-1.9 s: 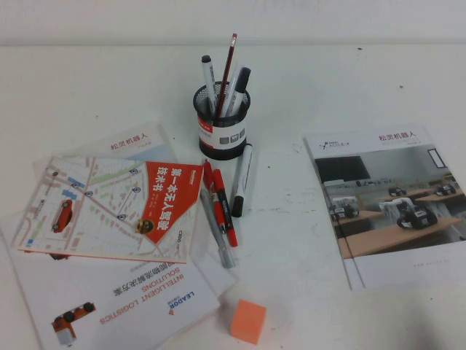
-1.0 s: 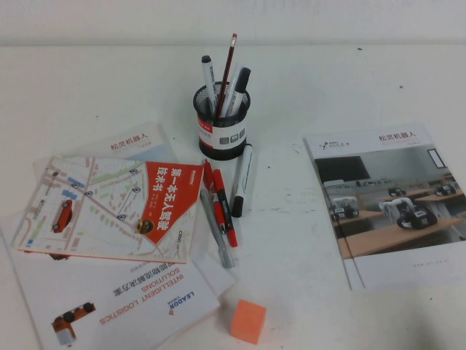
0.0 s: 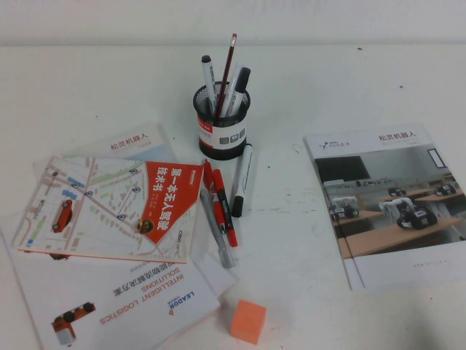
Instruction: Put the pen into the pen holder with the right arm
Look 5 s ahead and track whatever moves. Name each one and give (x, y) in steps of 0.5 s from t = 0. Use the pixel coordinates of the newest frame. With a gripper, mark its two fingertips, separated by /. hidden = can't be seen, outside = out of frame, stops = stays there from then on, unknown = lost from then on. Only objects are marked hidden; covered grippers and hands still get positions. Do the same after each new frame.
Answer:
white marker with black cap: (242, 180) (242, 180) (242, 180) (242, 180) (242, 180) (242, 180) (242, 180) (242, 180) (253, 181) (250, 184) (284, 184)
robot's right gripper: outside outside outside outside (451, 234)/(451, 234) (390, 220)/(390, 220) (308, 194)/(308, 194) (250, 165)/(273, 166) (241, 187)/(261, 185) (245, 186)/(254, 186) (279, 182)/(289, 182)

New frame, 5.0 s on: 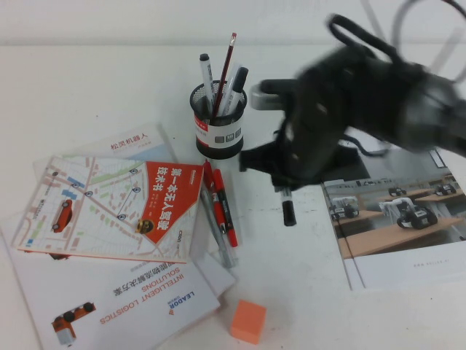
white marker with black cap: (284, 184) (266, 82) (234, 46) (219, 83) (217, 93) stops
robot's right gripper: (279, 182)/(289, 182) (262, 102)/(270, 102) (227, 64)/(235, 63) (206, 71)/(227, 67) (243, 26)/(244, 26) (327, 75)/(327, 75) (415, 154)/(415, 154) outside outside outside outside

